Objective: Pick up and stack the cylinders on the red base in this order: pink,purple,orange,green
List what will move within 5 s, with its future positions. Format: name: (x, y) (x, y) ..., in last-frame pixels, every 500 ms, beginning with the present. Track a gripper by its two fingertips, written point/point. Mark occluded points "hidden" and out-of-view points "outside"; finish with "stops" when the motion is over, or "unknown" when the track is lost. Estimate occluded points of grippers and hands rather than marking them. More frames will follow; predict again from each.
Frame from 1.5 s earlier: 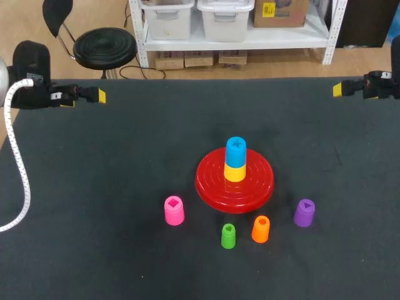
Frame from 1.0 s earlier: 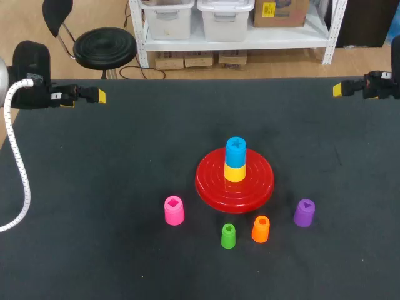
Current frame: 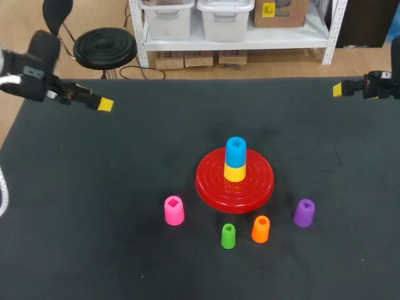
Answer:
robot's left gripper: (90, 97)/(110, 107) (100, 99)/(99, 120) (115, 102)/(105, 132) (124, 107)/(110, 138) (127, 107)/(114, 137) stops
robot's right gripper: (336, 92)/(364, 94) (336, 92)/(364, 94) (336, 92)/(364, 94) (336, 92)/(364, 94) (336, 92)/(364, 94) (318, 95)/(345, 89) (284, 116)/(306, 97) (263, 113)/(277, 86) (230, 146)/(234, 115) (224, 139)/(230, 106) (195, 186)/(190, 149)

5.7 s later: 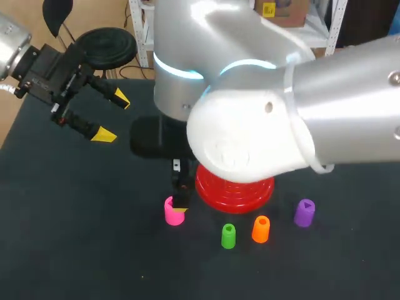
pink cylinder: (174, 211) (174, 211) (174, 211) (174, 211) (174, 211) (174, 211) (174, 211) (174, 209) (183, 172) (208, 132) (222, 120)
robot's right gripper: (179, 208)/(178, 172) (179, 227)/(178, 191) (171, 226)/(170, 189) (176, 228)/(174, 191) (174, 227)/(172, 192) (177, 227)/(174, 193) (176, 223)/(174, 199) (175, 217)/(174, 203) (181, 180)/(181, 165) (209, 134)/(211, 120) (224, 125)/(228, 112)

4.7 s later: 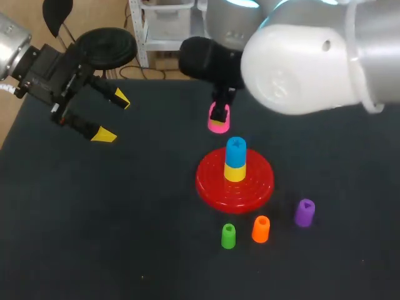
pink cylinder: (219, 118) (225, 122) (233, 128) (236, 134) (236, 136) stops
robot's right gripper: (218, 123)/(222, 109) (224, 126)/(228, 113) (232, 131)/(237, 118) (234, 138)/(239, 126) (235, 141)/(240, 129) (235, 142)/(240, 130) stops

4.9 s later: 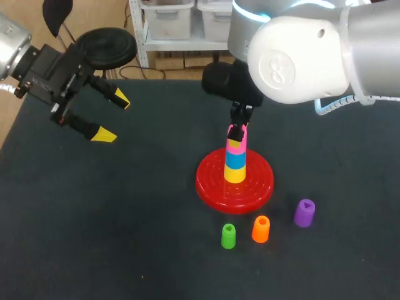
robot's right gripper: (235, 145)/(239, 133) (232, 150)/(239, 132) (232, 148)/(242, 119) (262, 147)/(277, 116) (290, 186)/(308, 158) (297, 213)/(315, 185) (298, 218)/(317, 190) (300, 223)/(319, 195) (299, 226)/(318, 198) (297, 228)/(315, 200) (304, 219)/(311, 208)

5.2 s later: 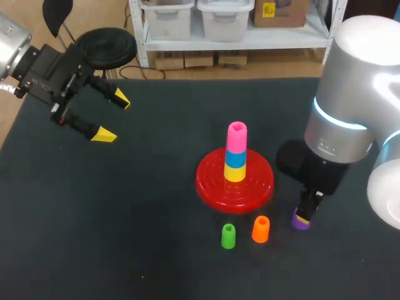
purple cylinder: (302, 217) (303, 187) (296, 139) (273, 100) (246, 103) (242, 106) (241, 111) (240, 116) (239, 119) stops
robot's right gripper: (304, 219)/(310, 208) (303, 200)/(310, 189) (307, 142)/(314, 130) (281, 93)/(284, 81) (248, 99)/(251, 89) (244, 100)/(247, 91) (246, 112)/(249, 102) (243, 115)/(246, 105) stops

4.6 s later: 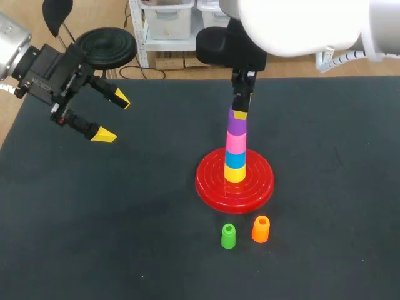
robot's right gripper: (241, 117)/(244, 106) (242, 118)/(244, 107) (240, 121)/(243, 110) (237, 120)/(241, 106) (241, 127)/(250, 96) (257, 166)/(269, 129) (261, 204)/(274, 167) (263, 228)/(274, 191) (262, 236)/(270, 200) (259, 242)/(266, 204) (259, 244)/(265, 207)

